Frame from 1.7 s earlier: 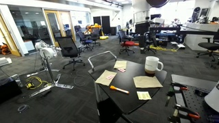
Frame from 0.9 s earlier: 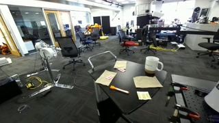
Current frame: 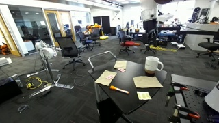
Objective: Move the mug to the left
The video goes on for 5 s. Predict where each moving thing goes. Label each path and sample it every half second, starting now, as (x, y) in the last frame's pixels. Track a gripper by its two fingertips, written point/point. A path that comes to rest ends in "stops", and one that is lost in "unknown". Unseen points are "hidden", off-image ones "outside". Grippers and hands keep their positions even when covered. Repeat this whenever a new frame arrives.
gripper: (154, 45)/(148, 49) (156, 48)/(149, 52) (156, 50)/(148, 54) (156, 51)/(149, 55) (157, 53)/(149, 57) (155, 55)/(147, 58) (155, 57)/(147, 60) (153, 59)/(146, 63) (152, 61)/(145, 65) (149, 64)/(144, 67) (147, 66)/(146, 66)

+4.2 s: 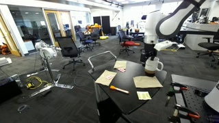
white mug with cork base: (153, 66) (152, 65) (151, 64) (149, 63) (142, 57) (133, 56) (127, 60) (125, 66) (125, 70) (125, 73) (125, 74)
gripper: (151, 62)/(144, 66) (148, 65)/(145, 67) (147, 66)/(146, 66) (145, 64)/(144, 64) (138, 57)/(137, 57) (129, 56)/(128, 57) (123, 60)/(122, 60) (121, 66)/(120, 66) (121, 71)/(120, 71) (121, 74)/(121, 74) (121, 75)/(121, 76)

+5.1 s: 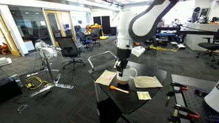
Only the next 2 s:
gripper: (121, 75)/(121, 76) (120, 76)/(120, 76) (120, 71)/(116, 75) (121, 65)/(115, 70) (125, 54)/(119, 58)

